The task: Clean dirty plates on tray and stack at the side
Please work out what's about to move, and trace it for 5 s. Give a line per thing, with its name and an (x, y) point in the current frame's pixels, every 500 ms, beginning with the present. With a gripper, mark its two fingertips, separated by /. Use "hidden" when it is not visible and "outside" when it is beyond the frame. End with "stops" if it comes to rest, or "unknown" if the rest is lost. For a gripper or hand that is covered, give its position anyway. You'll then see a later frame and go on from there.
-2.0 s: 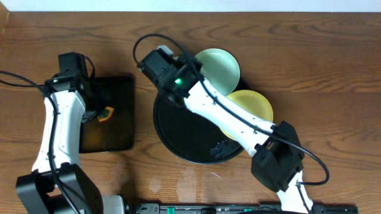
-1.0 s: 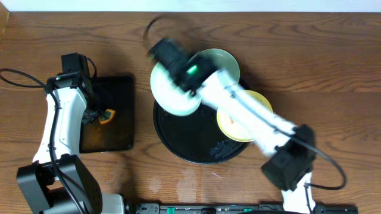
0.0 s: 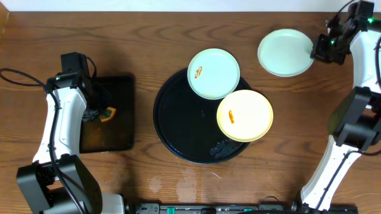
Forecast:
pale green plate: (286, 52) (281, 64) (269, 62) (263, 61) stops
pale green plate: (214, 74) (214, 74) (214, 74) (214, 74) (211, 78) (198, 93) (186, 105) (186, 104) stops
yellow plate: (245, 116) (245, 116) (245, 116) (245, 116) (245, 118) (244, 122) (244, 124) (244, 125) (243, 125) (242, 127) (242, 129)
orange and green sponge: (102, 109) (102, 110) (102, 110) (102, 111) (103, 110) (113, 105) (145, 94) (179, 97) (172, 107) (175, 99) (178, 96)
robot's left gripper: (100, 109)/(101, 108) (100, 109)/(101, 108) (100, 110)/(101, 109) (100, 110)/(102, 109) (100, 110)/(102, 109) (112, 104)/(113, 103) (146, 94)/(147, 94) (185, 98)/(186, 97) (171, 110)/(172, 109) (162, 96)/(163, 95) (183, 98)/(184, 98)
robot's right gripper: (313, 56)/(313, 56) (292, 64)/(309, 72) (236, 63)/(259, 61) (231, 68)/(252, 65) (231, 73)/(231, 73) (221, 84)/(221, 84) (208, 94)/(208, 94) (209, 94)/(209, 94) (210, 95)/(210, 95) stops

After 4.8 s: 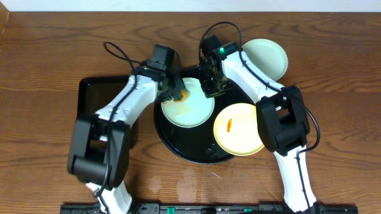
pale green plate: (188, 102) (188, 102) (189, 101) (202, 80) (198, 64) (201, 69) (222, 65) (275, 46) (269, 52) (263, 57) (261, 59)
orange and green sponge: (179, 91) (176, 104) (157, 95) (109, 96) (93, 102) stops
robot's left gripper: (177, 90)/(178, 90) (171, 104)/(173, 104) (150, 91)/(152, 90) (101, 93)/(102, 93) (87, 101)/(88, 100) stops
robot's right gripper: (212, 95)/(212, 95) (212, 95)/(212, 95) (214, 93)/(214, 93) (222, 63)/(222, 63) (201, 48)/(201, 48) (202, 47)/(202, 47) (239, 45)/(239, 45) (318, 41)/(318, 41) (286, 52)/(292, 54) (275, 77)/(286, 80) (266, 111)/(284, 113)

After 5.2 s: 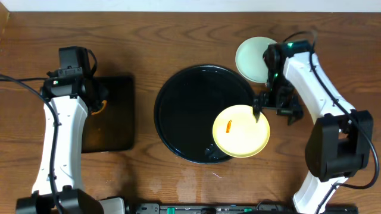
yellow plate: (241, 131) (241, 131) (241, 131) (237, 124) (222, 111) (211, 105) (210, 107) (210, 108) (208, 110) stops
orange and green sponge: (95, 102) (97, 103) (97, 103) (97, 103) (120, 90) (155, 80) (202, 85) (207, 103) (190, 96) (201, 97) (211, 100)
robot's left gripper: (90, 100)/(91, 99) (92, 102)/(93, 101) (92, 102)/(93, 101) (92, 102)/(93, 101) (109, 90)/(110, 89) (156, 75)/(157, 75) (201, 83)/(202, 83) (204, 105)/(205, 104) (184, 100)/(185, 100) (199, 94)/(200, 93) (210, 103)/(211, 103)
robot's right gripper: (257, 122)/(287, 125) (261, 135)/(271, 136) (262, 135)/(270, 135) (263, 128)/(263, 128) (251, 89)/(251, 89) (233, 102)/(233, 102) (232, 102)/(232, 102) (233, 102)/(233, 102) (231, 104)/(231, 104) stops

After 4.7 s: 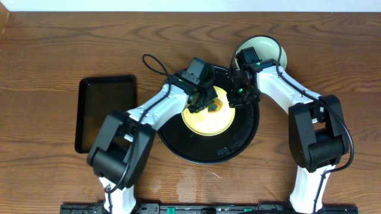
yellow plate: (208, 111) (208, 111) (208, 111) (208, 111) (207, 112) (210, 101) (207, 77) (202, 59) (209, 69) (217, 86) (206, 100)
orange and green sponge: (212, 100) (210, 100) (208, 100) (207, 100) (191, 111) (160, 90) (109, 97) (107, 102) (123, 96) (148, 89) (189, 86)
robot's left gripper: (210, 100)/(211, 99) (200, 104)/(201, 103) (180, 95)/(180, 94) (207, 102)/(208, 101) (188, 116)/(189, 116) (149, 86)/(150, 86) (107, 96)/(108, 96) (105, 100)/(106, 99) (109, 99)/(110, 99) (147, 88)/(149, 87) (186, 85)/(187, 84)
robot's right gripper: (232, 105)/(232, 105) (232, 106)/(232, 106) (232, 106)/(232, 106) (232, 106)/(232, 106) (232, 106)/(232, 106) (233, 89)/(233, 89) (225, 58)/(225, 58) (204, 41)/(204, 41) (212, 57)/(212, 57) (238, 71)/(238, 71) (230, 91)/(230, 91)

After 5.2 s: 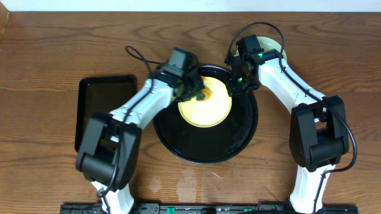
yellow plate: (205, 102) (198, 106) (193, 108) (193, 108) (192, 109) (194, 108) (195, 108) (196, 108) (197, 108) (199, 104) (201, 85)
orange and green sponge: (202, 89) (195, 103) (182, 105) (183, 98) (188, 95) (183, 103) (178, 107) (184, 94) (182, 110) (150, 98) (102, 91)
robot's left gripper: (201, 89)/(202, 88) (197, 106)/(198, 106) (174, 106)/(175, 105) (180, 96)/(181, 95) (184, 95)/(185, 95) (195, 108)/(196, 108) (171, 110)/(172, 109) (188, 95)/(189, 95) (176, 116)/(177, 115) (145, 88)/(146, 88) (92, 92)/(93, 91)
robot's right gripper: (229, 91)/(229, 91) (229, 91)/(229, 91) (229, 93)/(229, 93) (210, 95)/(219, 93) (214, 100)/(214, 100) (215, 100)/(215, 100) (219, 101)/(219, 101) (220, 100)/(220, 100) (220, 101)/(220, 101) (223, 96)/(223, 96) (218, 63)/(218, 63)

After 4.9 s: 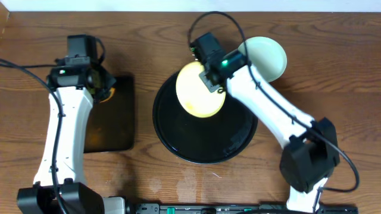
yellow plate: (201, 89) (204, 70) (208, 58) (229, 63) (277, 34) (263, 54) (261, 59) stops
orange and green sponge: (103, 90) (97, 95) (92, 98) (92, 98) (92, 98) (93, 99) (105, 107) (111, 111) stops
robot's left gripper: (97, 88)/(98, 87) (88, 97)/(89, 96) (88, 97)/(89, 96) (88, 97)/(89, 96) (88, 97)/(89, 96) (88, 97)/(89, 96) (106, 106)/(108, 104) (102, 108)/(112, 101) (76, 90)/(97, 73) stops
robot's right gripper: (219, 72)/(219, 72) (207, 39)/(207, 39) (211, 40)/(211, 40) (252, 45)/(252, 45) (307, 31)/(307, 31) (279, 50)/(287, 53) (287, 32)/(311, 37) (289, 37)/(320, 43) (276, 91)/(313, 88) (270, 99)/(307, 95) (277, 84)/(316, 80)

